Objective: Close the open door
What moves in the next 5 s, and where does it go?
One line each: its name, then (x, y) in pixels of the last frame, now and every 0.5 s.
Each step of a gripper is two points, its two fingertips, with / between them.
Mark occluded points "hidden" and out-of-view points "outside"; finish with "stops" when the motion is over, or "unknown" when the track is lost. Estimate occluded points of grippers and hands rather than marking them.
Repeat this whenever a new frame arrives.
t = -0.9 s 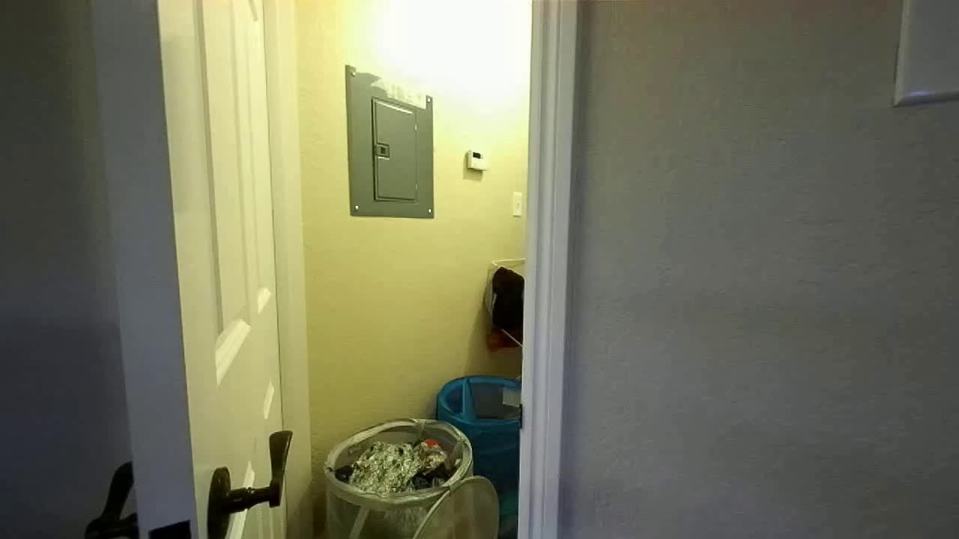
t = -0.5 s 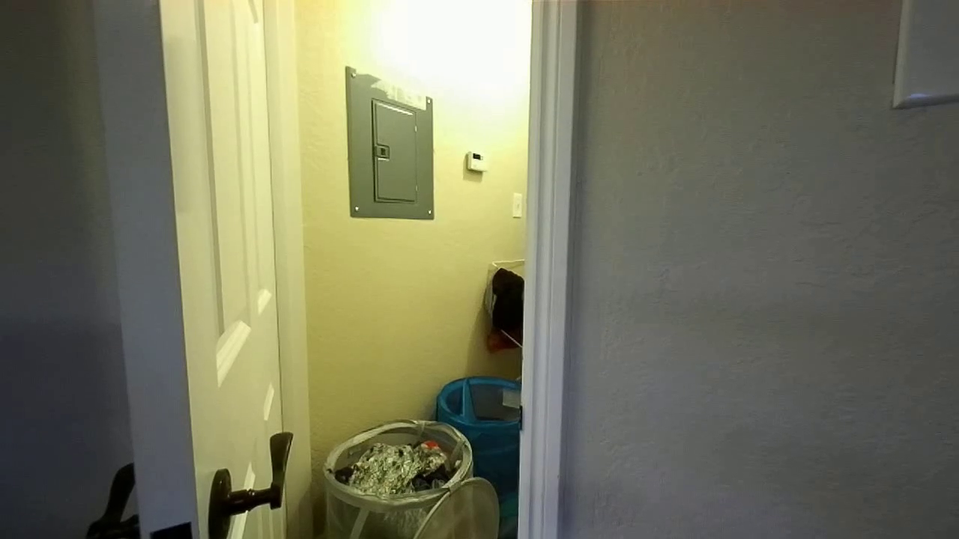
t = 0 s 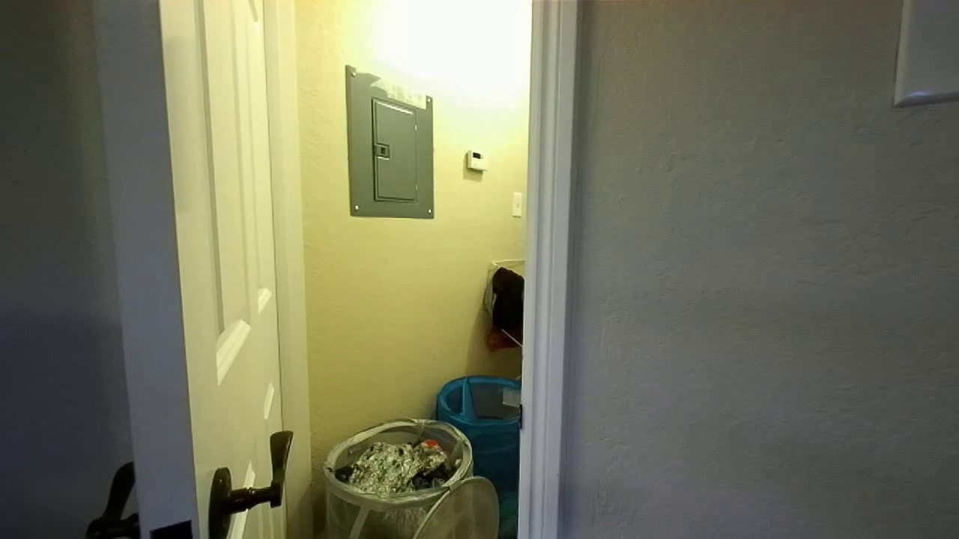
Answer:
white panel door: (204, 269) (204, 269) (204, 269) (205, 269) (225, 269) (270, 269) (324, 269) (353, 269) (372, 269) (386, 269) (391, 269)
gripper: outside outside (47, 427)/(49, 416) (108, 399)/(108, 397) (162, 382)/(162, 380) (246, 384)/(245, 382) (320, 384)/(317, 383) (365, 371)/(361, 370) (401, 366)/(398, 364) (431, 364)/(427, 363) (447, 354)/(444, 353)

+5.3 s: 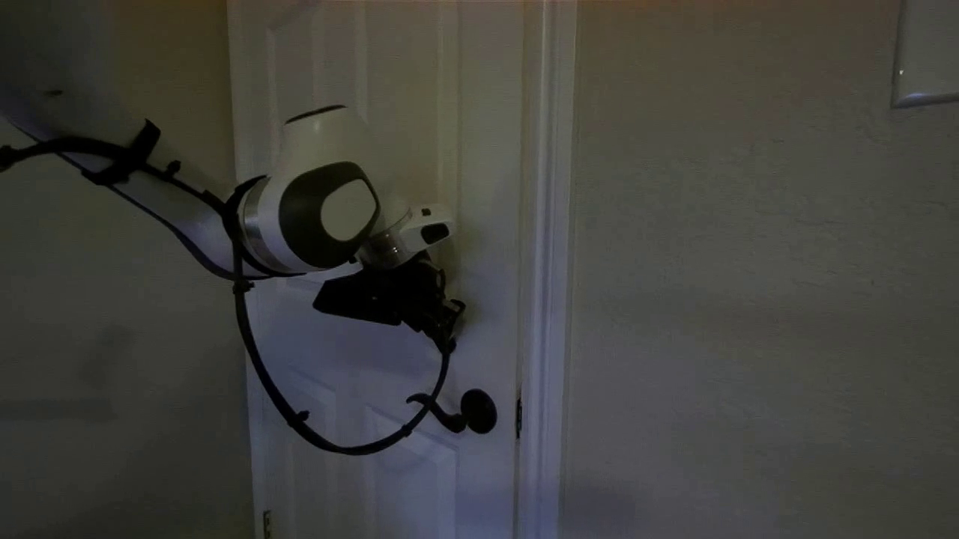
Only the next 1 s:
gripper: (455, 352)/(451, 351) (453, 353)/(449, 352) (369, 394)/(344, 387)

